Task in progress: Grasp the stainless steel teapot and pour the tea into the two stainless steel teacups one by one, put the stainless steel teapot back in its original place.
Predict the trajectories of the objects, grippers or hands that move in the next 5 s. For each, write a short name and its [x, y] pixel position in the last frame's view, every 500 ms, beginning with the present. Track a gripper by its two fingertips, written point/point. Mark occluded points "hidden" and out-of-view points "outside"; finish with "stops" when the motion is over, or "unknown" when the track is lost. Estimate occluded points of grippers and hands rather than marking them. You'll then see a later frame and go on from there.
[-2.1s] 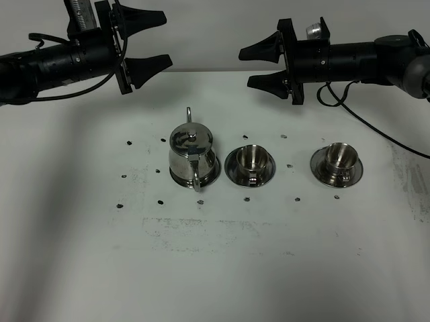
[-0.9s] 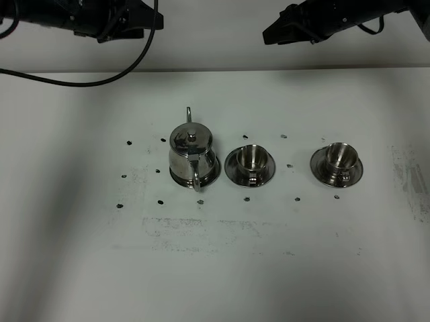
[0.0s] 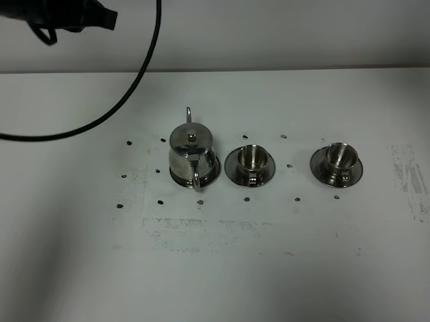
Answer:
left gripper: [75, 10]/[101, 17] [54, 52]/[79, 57] [83, 97]/[110, 106] [96, 113]/[122, 125] [100, 114]/[126, 127] [103, 114]/[128, 127] [105, 113]/[130, 126] [117, 118]/[142, 131] [158, 146]/[181, 161] [186, 163]/[207, 179] [192, 167]/[213, 182]

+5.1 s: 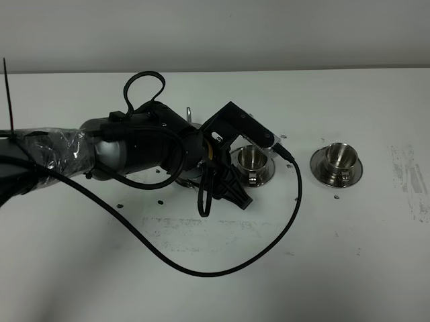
left gripper: [193, 168]/[214, 183] [184, 167]/[204, 184] [174, 167]/[193, 185] [161, 168]/[179, 188] [137, 149]/[159, 168] [134, 139]/[157, 154] [142, 141]/[165, 154] [151, 147]/[174, 159] [157, 154]/[179, 166] [162, 160]/[180, 170] [166, 164]/[178, 170]

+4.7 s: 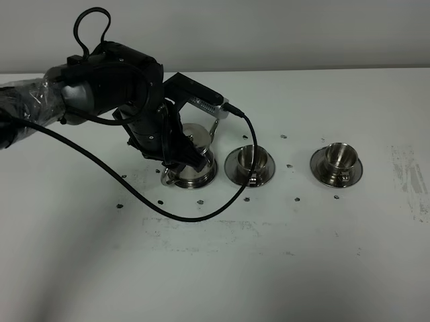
stainless steel teapot: [192, 155] [192, 155] [192, 155] [194, 154] [191, 143] [191, 126] [221, 97] [270, 94] [283, 90] [282, 92] [285, 94]
left gripper: [164, 162]/[179, 170] [168, 166]/[177, 170] [170, 166]/[176, 170] [174, 167]/[180, 170] [169, 159]/[175, 162] [169, 143]/[175, 147] [198, 112]/[204, 116] [245, 104]/[249, 109] [256, 92]/[258, 98] [256, 86]/[255, 93] [260, 84]/[258, 90]

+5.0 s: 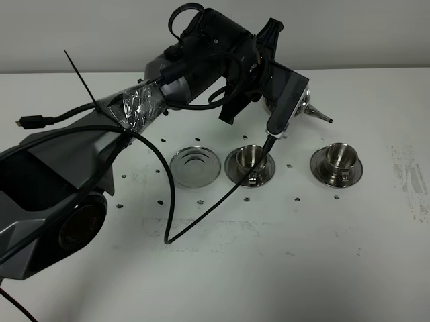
stainless steel teapot: [285, 94] [293, 94] [294, 99] [299, 103] [301, 100] [302, 97] [304, 97] [303, 94] [303, 94] [304, 96] [303, 102]
left gripper: [261, 84]/[258, 90] [273, 81]/[269, 86] [275, 85]/[271, 89] [282, 89]/[277, 93] [285, 86]/[279, 90] [286, 83]/[281, 87] [289, 83]/[284, 87] [289, 81]/[284, 84] [289, 80]/[284, 84] [289, 82]/[283, 86] [284, 89]/[279, 93]

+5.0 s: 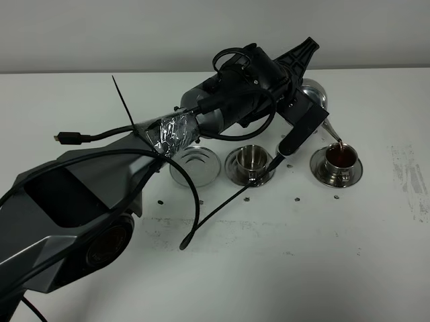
stainless steel teapot: [303, 103] [297, 96] [317, 92] [323, 131] [329, 170] [335, 210] [286, 133] [214, 87] [197, 96] [200, 100] [207, 107]
left gripper: [286, 89]/[280, 93] [272, 90]/[270, 96] [285, 94]/[286, 101] [292, 135]/[293, 142] [299, 175]/[300, 182] [306, 216]/[307, 223] [255, 137]/[256, 144] [187, 83]/[186, 90] [173, 85]/[170, 91] [179, 87]/[175, 92] [189, 91]/[184, 96]

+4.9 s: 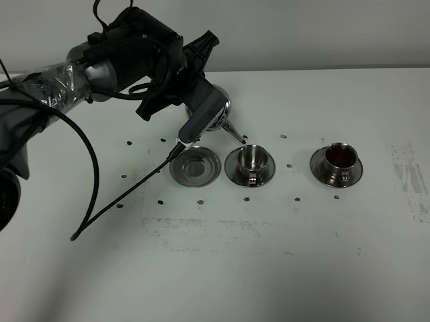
stainless steel teapot: [206, 107] [208, 103] [210, 99] [214, 101] [217, 100] [218, 99] [219, 99] [221, 100] [223, 102] [221, 100] [231, 94]
left gripper: [188, 92]/[183, 97] [191, 88]/[186, 92] [194, 83]/[189, 87] [200, 85]/[194, 89] [205, 84]/[199, 87] [207, 83]/[201, 85] [209, 82]/[203, 85] [209, 84]/[203, 87] [210, 86]/[204, 89] [203, 86]/[198, 91] [203, 84]/[201, 91]

